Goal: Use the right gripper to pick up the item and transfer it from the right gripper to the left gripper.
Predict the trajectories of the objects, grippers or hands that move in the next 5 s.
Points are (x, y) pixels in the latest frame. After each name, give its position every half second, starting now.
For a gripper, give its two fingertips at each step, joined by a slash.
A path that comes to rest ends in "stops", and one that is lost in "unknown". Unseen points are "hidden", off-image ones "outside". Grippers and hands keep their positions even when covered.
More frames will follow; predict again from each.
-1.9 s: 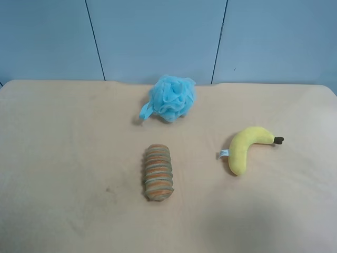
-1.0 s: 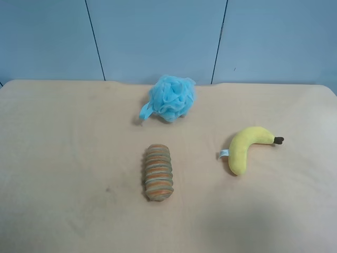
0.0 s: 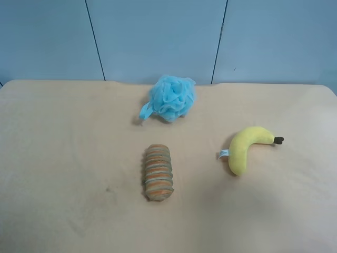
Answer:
yellow plush banana: (250, 146) (250, 146) (250, 146) (250, 146) (250, 147) (247, 135) (222, 127) (182, 135) (153, 157) (132, 169) (94, 188)
left gripper: outside outside outside outside outside outside outside outside outside (11, 151)/(12, 226) (47, 137)/(48, 209)
right gripper: outside outside (235, 150)/(281, 156) (224, 158)/(263, 162) (230, 162)/(253, 163) (239, 149)/(251, 144) (223, 146)/(231, 137) (194, 163)/(198, 151) (171, 191)/(174, 175) (155, 204)/(159, 186) (121, 232)/(125, 210)

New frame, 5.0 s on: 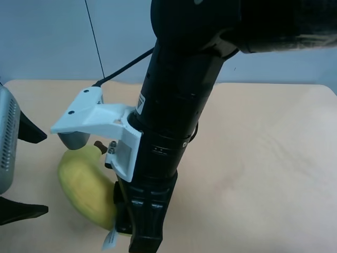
yellow plush banana: (94, 188) (76, 192) (68, 188) (56, 185) (54, 183) (59, 187) (65, 191) stops
left gripper: (47, 137)/(48, 209) (60, 132)/(52, 205) (65, 138)/(47, 220) (68, 144)/(43, 192) (52, 147)/(40, 176) stops
right gripper: (121, 232)/(125, 210) (105, 240)/(110, 217) (97, 237)/(103, 214) (81, 233)/(88, 210) (78, 223)/(85, 201) (79, 226)/(94, 185) (160, 213)/(175, 133) (234, 228)/(244, 145) (305, 248)/(308, 176) (332, 252)/(333, 181) outside

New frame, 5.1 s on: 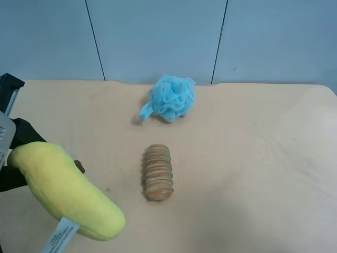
yellow plush banana: (65, 191) (73, 176) (83, 132) (75, 102) (53, 101) (62, 109) (71, 111) (75, 116) stops
left gripper: (51, 148)/(39, 176) (52, 146)/(49, 174) (68, 126)/(69, 145) (65, 109)/(65, 124) (42, 109)/(49, 118) (44, 119)/(64, 126) (33, 121)/(72, 126) (2, 98)/(49, 105) outside outside outside

